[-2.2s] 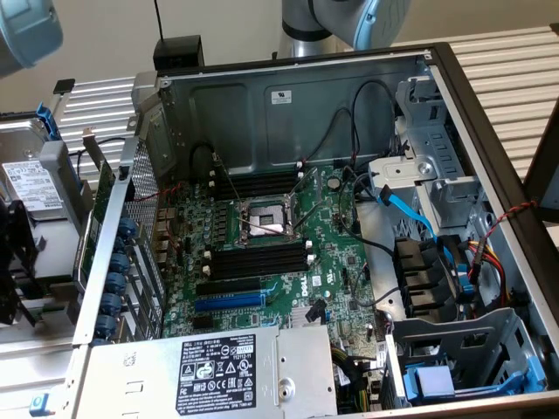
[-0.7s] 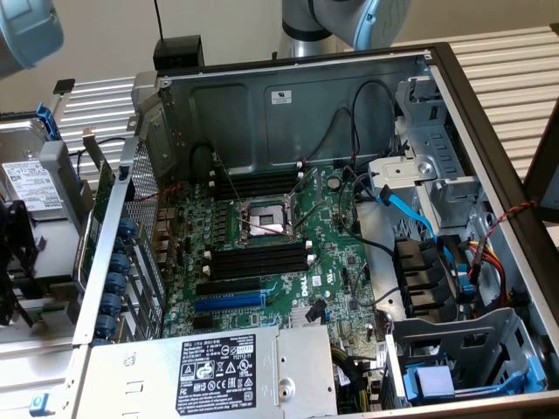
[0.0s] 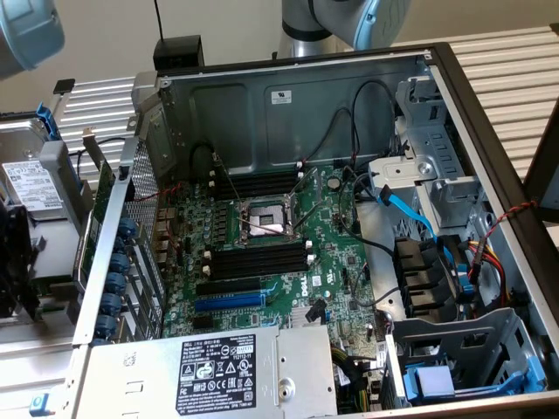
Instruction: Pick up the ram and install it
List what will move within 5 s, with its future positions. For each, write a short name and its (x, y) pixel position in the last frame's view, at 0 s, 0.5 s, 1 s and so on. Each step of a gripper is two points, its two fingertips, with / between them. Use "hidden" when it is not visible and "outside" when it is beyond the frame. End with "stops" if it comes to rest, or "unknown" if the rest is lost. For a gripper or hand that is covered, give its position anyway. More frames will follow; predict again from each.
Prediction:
green RAM stick: (15, 316) (14, 315) (11, 310) (7, 304) (3, 294) (0, 281) (0, 266) (0, 253) (0, 237) (0, 220) (0, 202)
black robot gripper: (23, 322)/(35, 317) (27, 320)/(34, 314) (26, 314)/(31, 309) (21, 307)/(25, 302) (13, 296)/(18, 291) (3, 283)/(7, 279) outside outside outside outside outside

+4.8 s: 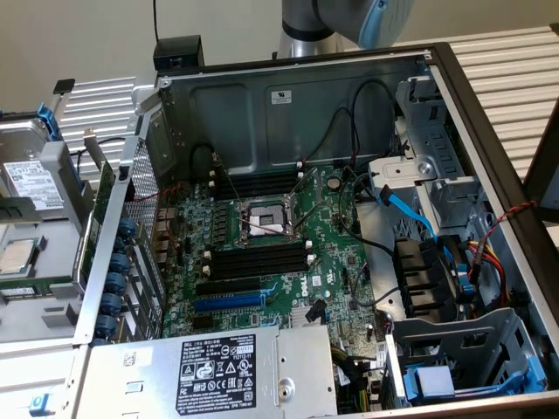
green RAM stick: (0, 209) (0, 191) (1, 179) (2, 172) (9, 167) (17, 162) (32, 159) (48, 156) (64, 153) (83, 151) (101, 148)
black robot gripper: outside outside outside (0, 173)/(3, 168) (13, 168)/(16, 164) (26, 164)/(30, 160) (44, 161)/(48, 157) (62, 158)/(65, 154) (79, 155)/(82, 151) (98, 153)/(101, 149) (117, 151)/(119, 146)

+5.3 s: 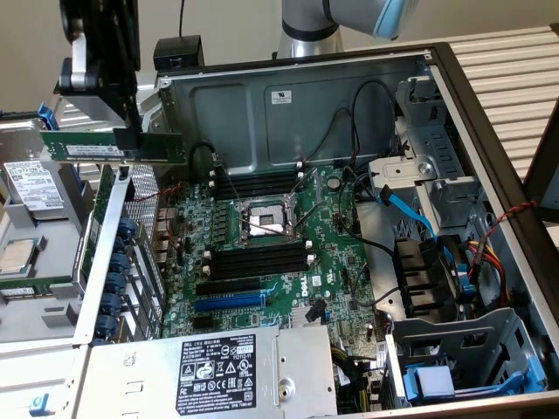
green RAM stick: (113, 147) (132, 145) (151, 143) (169, 141) (187, 139) (205, 137) (220, 133) (228, 129) (229, 128) (229, 125) (230, 120)
black robot gripper: (128, 149)/(130, 145) (147, 147)/(149, 143) (166, 145)/(168, 140) (185, 143)/(187, 139) (203, 142)/(204, 138) (221, 140)/(221, 135) (236, 135)/(237, 130) (244, 131)/(245, 126) (245, 130)/(245, 125) (245, 127)/(246, 122) (245, 120)/(246, 116)

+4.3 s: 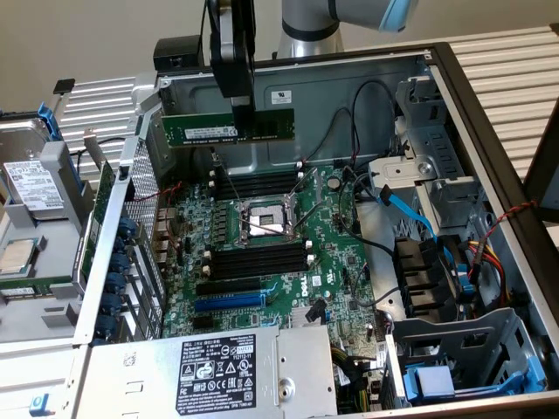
green RAM stick: (229, 127) (229, 122) (230, 119) (232, 119) (234, 122) (238, 129) (239, 137) (241, 144) (242, 152) (242, 157) (242, 163)
black robot gripper: (245, 129)/(245, 125) (245, 123)/(246, 118) (246, 119)/(247, 115) (247, 119)/(248, 115) (250, 122)/(250, 118) (253, 129)/(254, 125) (255, 137)/(256, 132) (256, 144)/(257, 140) (257, 152)/(258, 148) (257, 157)/(258, 153) (257, 163)/(258, 159)

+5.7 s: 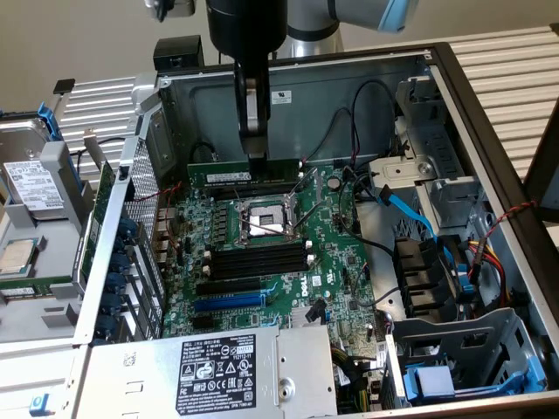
green RAM stick: (245, 174) (246, 182) (246, 187) (247, 192) (247, 196) (249, 203) (251, 211) (252, 217) (253, 222) (254, 227) (256, 232)
black robot gripper: (259, 174)/(259, 169) (260, 182)/(260, 177) (260, 187)/(261, 183) (260, 192)/(261, 188) (261, 196)/(262, 191) (262, 203)/(263, 199) (264, 211)/(265, 207) (265, 217)/(266, 212) (266, 222)/(267, 218) (268, 228)/(268, 223) (269, 233)/(269, 229)

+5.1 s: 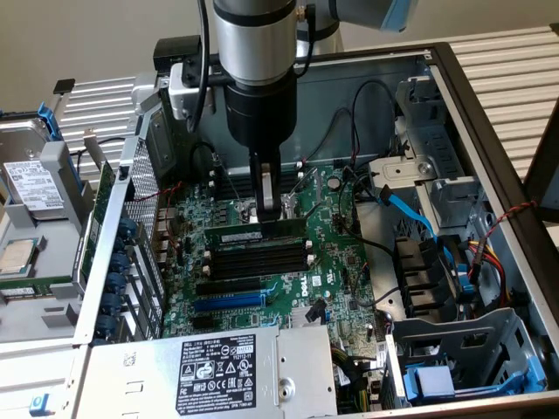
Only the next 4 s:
green RAM stick: (256, 233) (256, 236) (256, 238) (257, 241) (257, 243) (257, 245) (257, 246) stops
black robot gripper: (269, 234)/(269, 230) (270, 236)/(270, 232) (270, 239)/(270, 234) (271, 241)/(271, 237) (271, 243)/(271, 239) (271, 245)/(271, 241) (271, 247)/(271, 243) stops

